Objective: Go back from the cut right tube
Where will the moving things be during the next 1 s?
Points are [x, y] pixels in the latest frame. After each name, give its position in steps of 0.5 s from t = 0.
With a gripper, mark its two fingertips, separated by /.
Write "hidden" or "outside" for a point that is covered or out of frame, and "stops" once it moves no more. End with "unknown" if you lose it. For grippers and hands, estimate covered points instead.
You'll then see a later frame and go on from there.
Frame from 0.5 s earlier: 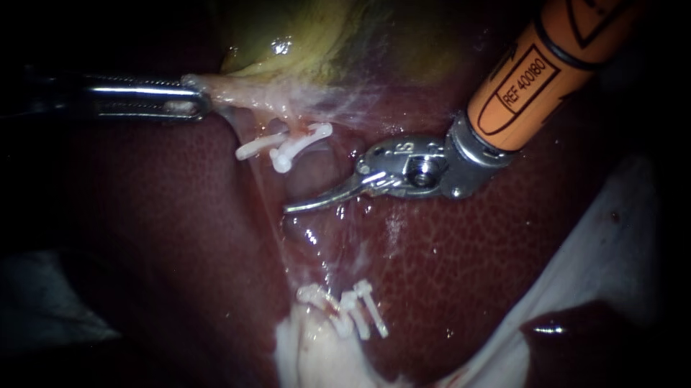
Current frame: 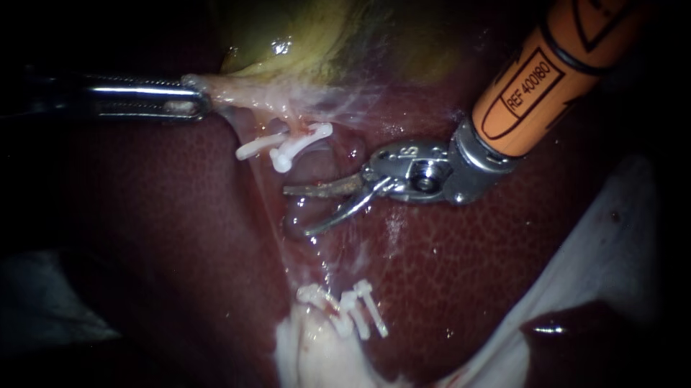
right curved scissors: [284, 190]/[306, 234] [331, 198]/[347, 247] [411, 202]/[418, 262]

